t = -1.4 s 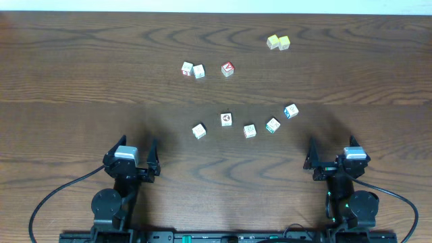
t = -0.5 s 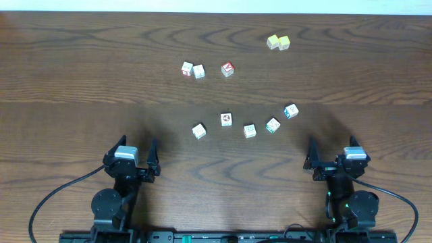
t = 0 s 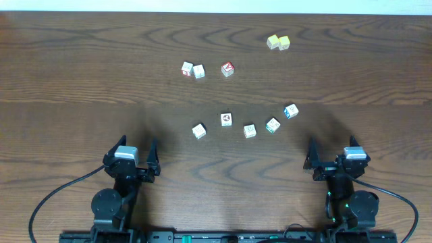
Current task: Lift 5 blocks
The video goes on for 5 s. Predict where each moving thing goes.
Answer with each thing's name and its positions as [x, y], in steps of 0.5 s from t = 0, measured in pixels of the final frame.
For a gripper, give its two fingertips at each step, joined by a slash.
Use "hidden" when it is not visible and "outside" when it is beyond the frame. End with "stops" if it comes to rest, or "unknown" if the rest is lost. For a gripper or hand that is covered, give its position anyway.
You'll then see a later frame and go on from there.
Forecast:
robot's left gripper: [127, 137]/[154, 140] [127, 137]/[154, 140] [160, 137]/[181, 154] [166, 139]/[183, 160] [177, 124]/[195, 132] [176, 151]/[204, 147] [167, 138]/[193, 131] [115, 136]/[136, 119] stops
robot's right gripper: [312, 138]/[349, 137] [312, 138]/[349, 137] [312, 138]/[349, 137] [312, 138]/[349, 137] [312, 138]/[349, 137] [312, 138]/[349, 137] [312, 138]/[349, 137] [297, 142]/[331, 134] [307, 145]/[343, 123] [290, 108]/[321, 106] [287, 93]/[309, 91]

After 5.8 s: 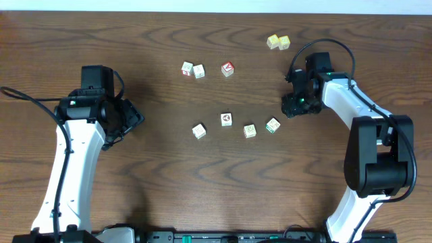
white block with green side: [273, 125] [271, 125] [270, 126] [267, 127] [261, 128] [258, 128] [258, 128] [258, 128] [258, 128] [260, 128] [263, 127]
robot's right gripper: [283, 110]/[298, 107] [287, 116]/[293, 116] [281, 126]/[288, 126] [271, 126]/[277, 126] [266, 127]/[273, 128] [266, 127]/[276, 128] [269, 114]/[287, 115] [243, 119]/[249, 118] [235, 132]/[235, 132] [241, 129]/[241, 129] [243, 124]/[243, 124]

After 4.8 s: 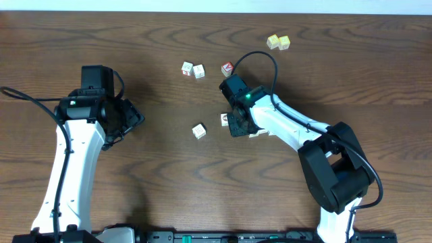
robot's right gripper: [244, 128]/[244, 128] [244, 120]/[244, 120] [261, 110]/[261, 110] [265, 115]/[265, 115] [265, 119]/[265, 119] [265, 119]/[265, 119] [258, 114]/[258, 114] [244, 121]/[244, 121] [240, 132]/[240, 132] [246, 127]/[246, 127] [247, 124]/[247, 124]

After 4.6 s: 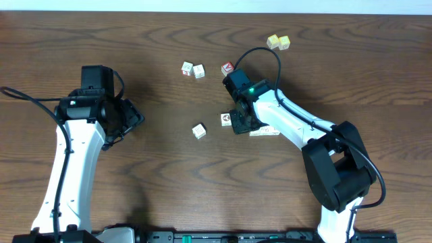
white block with soccer ball picture: [226, 119] [226, 119] [226, 119] [226, 119] [226, 119] [229, 119] [233, 120] [237, 121] [240, 122] [241, 124] [241, 127]
robot's right gripper: [246, 127]/[246, 127] [247, 124]/[247, 124] [240, 118]/[242, 118] [224, 106]/[226, 106] [218, 105]/[218, 105] [216, 115]/[216, 115] [225, 114]/[225, 114] [230, 119]/[230, 119] [227, 111]/[227, 111] [240, 106]/[240, 106] [239, 113]/[239, 113]

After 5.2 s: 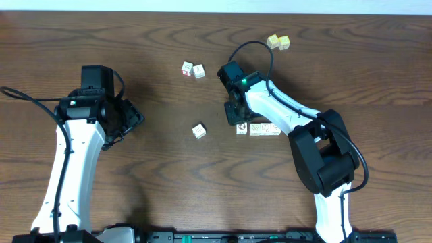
robot's right gripper: [242, 119]/[242, 119] [244, 120]/[244, 120] [227, 131]/[227, 131] [236, 143]/[236, 143] [239, 139]/[239, 139] [240, 140]/[240, 140] [244, 137]/[244, 137] [245, 137]/[245, 137] [236, 109]/[236, 109] [241, 113]/[241, 113] [242, 116]/[242, 116]

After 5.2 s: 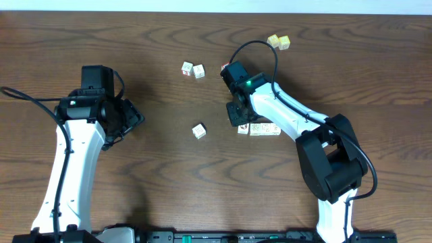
robot's right gripper: [243, 118]/[243, 118] [242, 113]/[242, 113] [228, 128]/[228, 128] [234, 134]/[234, 134] [237, 134]/[237, 134] [237, 134]/[237, 134] [239, 136]/[239, 136] [221, 120]/[221, 120] [178, 115]/[178, 115] [176, 127]/[176, 127] [198, 128]/[198, 128]

